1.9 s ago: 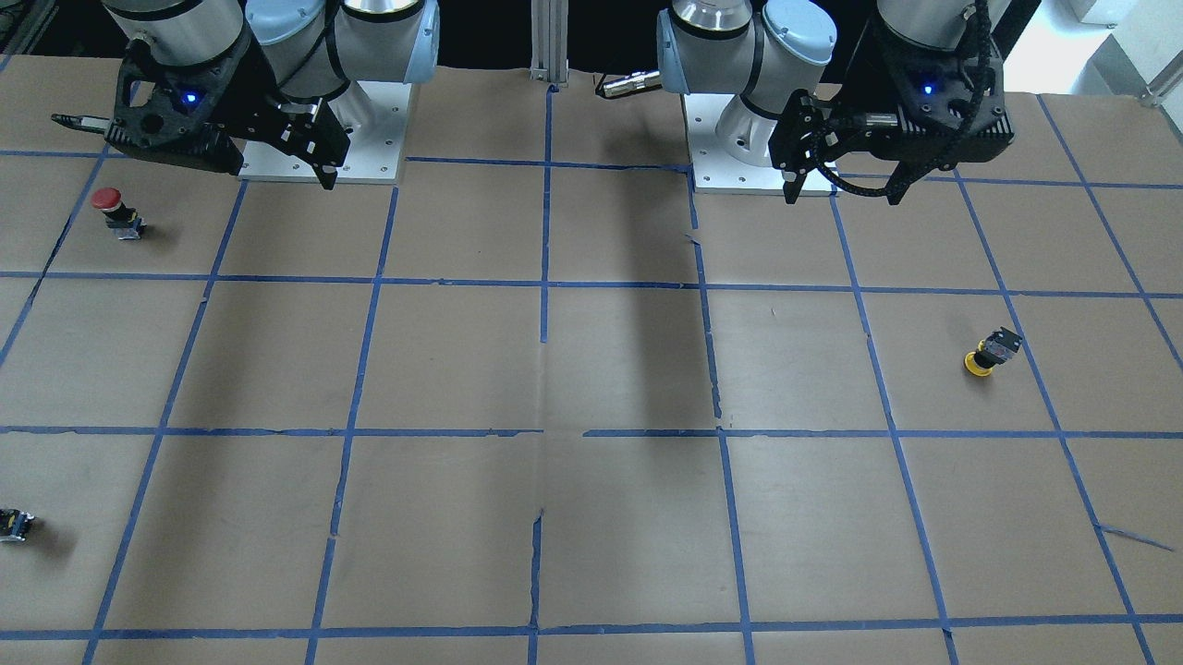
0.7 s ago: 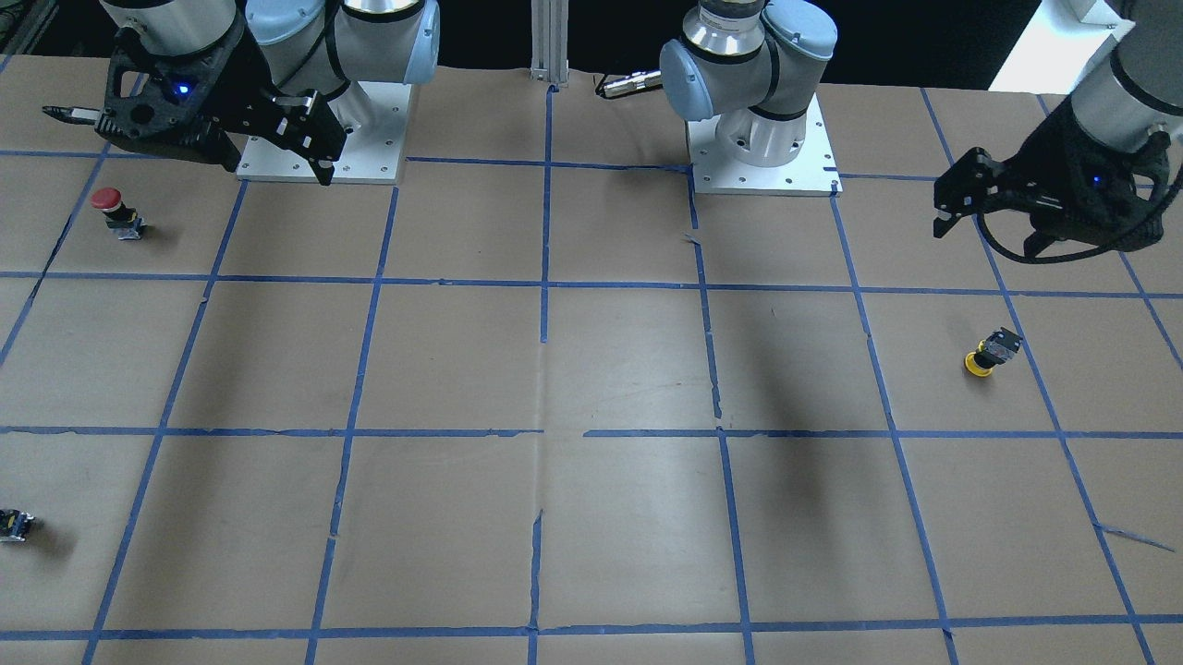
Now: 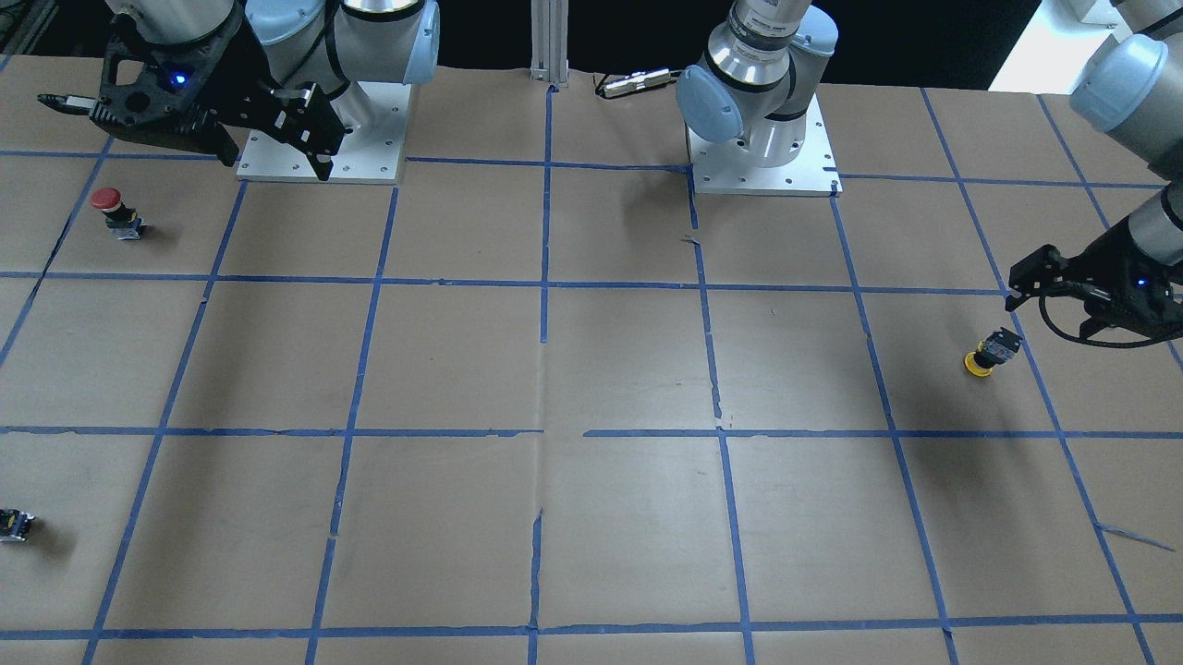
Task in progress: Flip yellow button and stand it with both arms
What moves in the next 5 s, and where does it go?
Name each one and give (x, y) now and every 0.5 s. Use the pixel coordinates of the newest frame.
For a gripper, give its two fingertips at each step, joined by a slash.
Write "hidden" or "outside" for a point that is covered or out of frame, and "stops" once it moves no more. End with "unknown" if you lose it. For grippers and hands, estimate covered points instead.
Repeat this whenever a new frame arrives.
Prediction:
yellow push button: (993, 353) (993, 353) (993, 353) (993, 353) (993, 353) (990, 347) (958, 318) (817, 256) (693, 195) (583, 133) (500, 84)
robot's left gripper: (1077, 331)/(1008, 306) (1068, 349)/(1006, 321) (1046, 353)/(986, 324) (1033, 356)/(977, 328) (1022, 354)/(978, 332) (1024, 349)/(998, 336) (991, 310)/(961, 295) (871, 261)/(842, 240) (697, 182)/(677, 147) (571, 111)/(562, 69) (523, 90)/(519, 48)
robot's right gripper: (322, 172)/(238, 159) (321, 175)/(237, 162) (321, 173)/(237, 159) (321, 172)/(237, 159) (321, 173)/(237, 160) (321, 173)/(237, 160) (321, 172)/(237, 160) (350, 180)/(280, 163) (386, 169)/(353, 137) (379, 152)/(379, 104) (381, 130)/(397, 70)

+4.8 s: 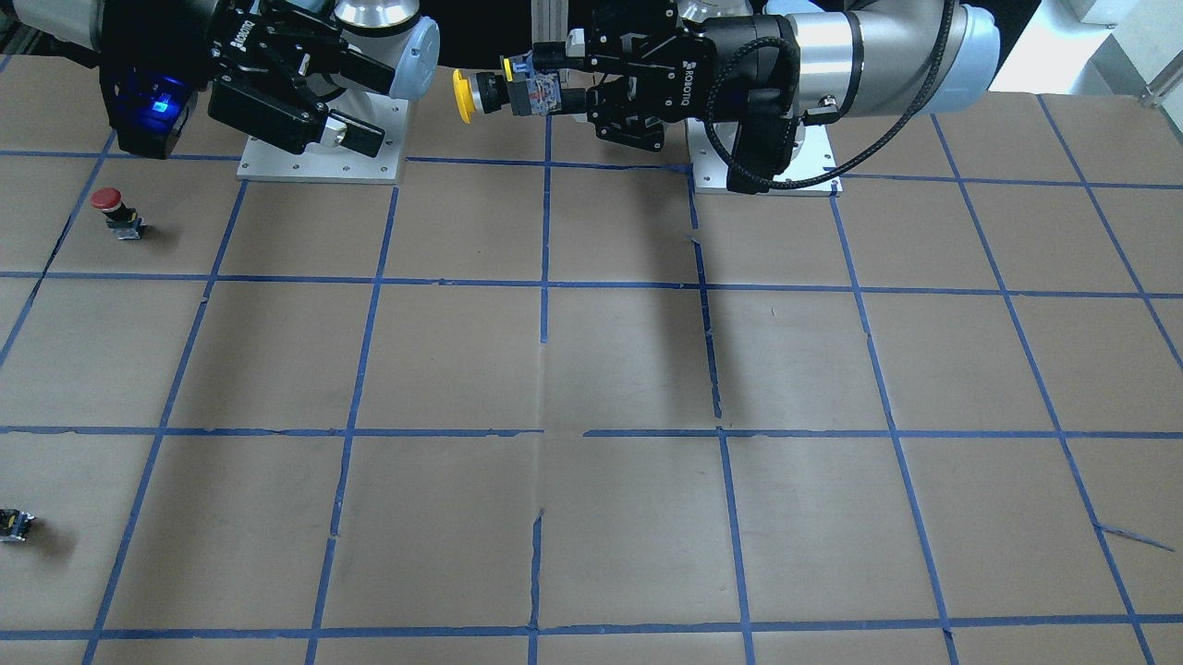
yellow push button: (506, 91) (485, 70) (482, 65) (481, 61) (481, 57) (481, 54) (481, 50) (439, 91) (393, 137) (270, 179) (145, 221)
robot's left gripper: (532, 97)/(528, 56) (512, 81)/(509, 37) (509, 75)/(506, 30) (509, 74)/(506, 28) (509, 72)/(506, 26) (509, 69)/(506, 23) (511, 68)/(507, 3) (533, 88)/outside (587, 159)/(556, 83) (651, 211)/(598, 152) (768, 249)/(689, 220)
robot's right gripper: (378, 138)/(392, 80) (389, 111)/(406, 52) (415, 80)/(429, 25) (442, 78)/(450, 26) (440, 93)/(449, 43) (449, 80)/(455, 51) (448, 77)/(454, 51) (420, 97)/(428, 73) (348, 159)/(346, 144) (247, 183)/(222, 180) (151, 207)/(116, 217)

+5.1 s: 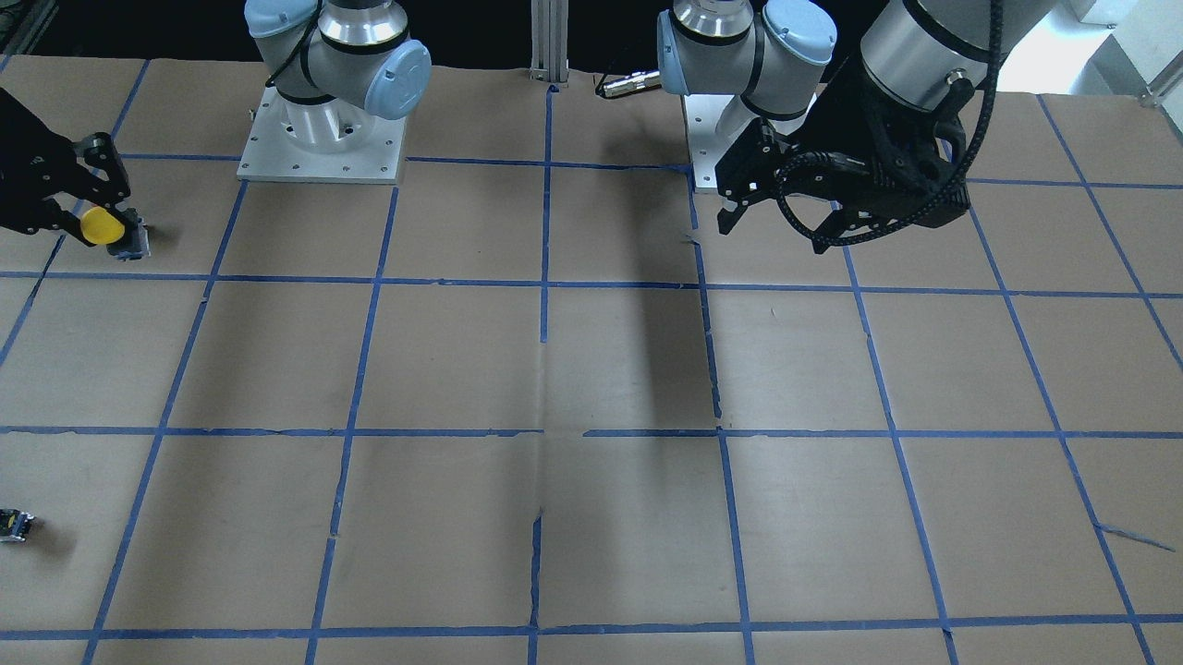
yellow push button: (115, 231) (87, 272) (61, 311) (66, 320) (70, 329) stops
robot's left gripper: (797, 249)/(714, 227) (842, 239)/(753, 231) (853, 238)/(764, 233) (846, 247)/(757, 241) (853, 244)/(762, 239) (859, 239)/(767, 234) (851, 233)/(759, 217) (860, 222)/(769, 205) (871, 222)/(779, 209) (874, 226)/(782, 215) (878, 226)/(787, 218)
robot's right gripper: (137, 219)/(101, 232) (96, 248)/(65, 269) (74, 289)/(51, 314) (70, 307)/(52, 333) (77, 308)/(60, 333) (83, 306)/(67, 332) (88, 294)/(64, 334) (77, 258)/(30, 314) (95, 213)/(21, 256) (188, 183)/(105, 195) (309, 154)/(230, 148)

